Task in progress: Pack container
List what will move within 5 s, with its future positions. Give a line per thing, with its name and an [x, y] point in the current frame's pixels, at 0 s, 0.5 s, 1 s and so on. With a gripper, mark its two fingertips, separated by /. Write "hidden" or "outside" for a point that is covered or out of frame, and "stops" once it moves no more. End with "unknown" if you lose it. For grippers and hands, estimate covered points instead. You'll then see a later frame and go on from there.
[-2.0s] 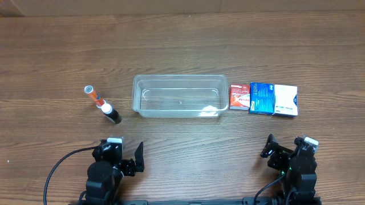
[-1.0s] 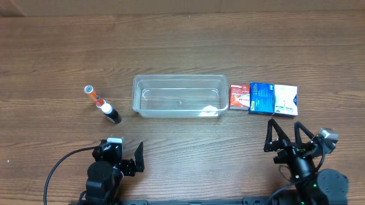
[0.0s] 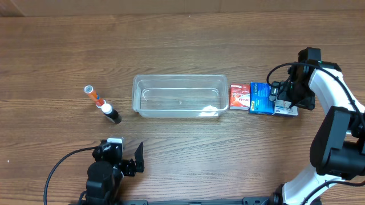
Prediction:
white box: [286, 100] [270, 81] [231, 87] [208, 97] stops
blue box: [262, 98] [261, 98] [261, 99] [261, 99] [261, 99] [262, 99] [248, 88] [228, 84] [209, 90] [191, 96] [183, 98]
robot's right gripper: [272, 103]/[299, 106] [286, 100]/[303, 104] [201, 95]/[219, 95] [204, 90]/[231, 90] [256, 92]/[283, 95] [253, 101]/[272, 104] [258, 99]/[277, 102] [179, 92]/[198, 89] [176, 98]/[198, 97] [229, 65]/[259, 70] [232, 89]/[257, 94]

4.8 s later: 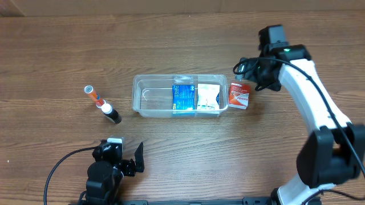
red box: [239, 96] [242, 100] [219, 85] [178, 86] [161, 93] stops
robot's right gripper: [238, 82]/[264, 87] [232, 96]/[252, 100] [240, 76]/[260, 79] [156, 93]/[173, 89] [151, 96]/[170, 94] [157, 94]/[178, 90] [156, 84]/[163, 82] [159, 95]/[163, 93] [158, 81]/[162, 80] [170, 85]/[173, 84] [255, 58]/[284, 69]

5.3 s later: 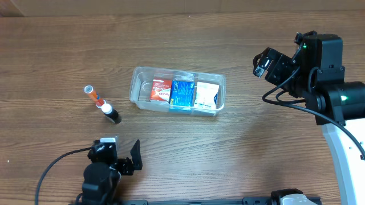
orange tube: [95, 96] hidden [95, 96] [95, 96] [86, 81] [123, 74] [144, 76] stops
robot's left gripper: [109, 144]/[137, 143] [88, 97]/[126, 97] [69, 104]/[97, 88] [79, 95]/[97, 85] [88, 96]/[91, 95] [129, 71]/[133, 71] [139, 78]/[143, 79] [134, 78]/[151, 79] [115, 75]/[136, 75] [96, 105]/[121, 102] [100, 113]/[119, 109]

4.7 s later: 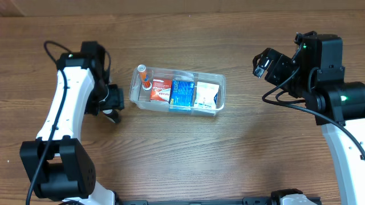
dark bottle with white cap: [112, 114] [112, 114] [118, 99] [139, 85] [141, 90] [142, 95] [140, 95] stops
robot's left gripper: [96, 114]/[119, 110] [105, 113]/[117, 110] [99, 108]/[107, 107] [131, 75]/[139, 75] [134, 84]/[141, 84] [136, 85]/[143, 85] [125, 82]/[147, 82] [56, 105]/[89, 94] [47, 114]/[86, 100] stops
robot's right gripper: [254, 64]/[283, 76] [254, 64]/[283, 76] [254, 64]/[283, 76] [254, 64]/[283, 76] [254, 64]/[283, 76] [254, 64]/[283, 76] [254, 64]/[283, 76] [254, 64]/[283, 76] [254, 64]/[283, 76] [267, 75]/[303, 74] [257, 138]/[288, 131]

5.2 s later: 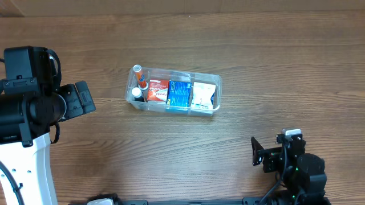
robot's left gripper: [46, 114]/[85, 100] [46, 114]/[85, 100] [46, 114]/[85, 100] [54, 97]/[97, 89] [98, 136]/[128, 134] [104, 144]/[133, 142] stops

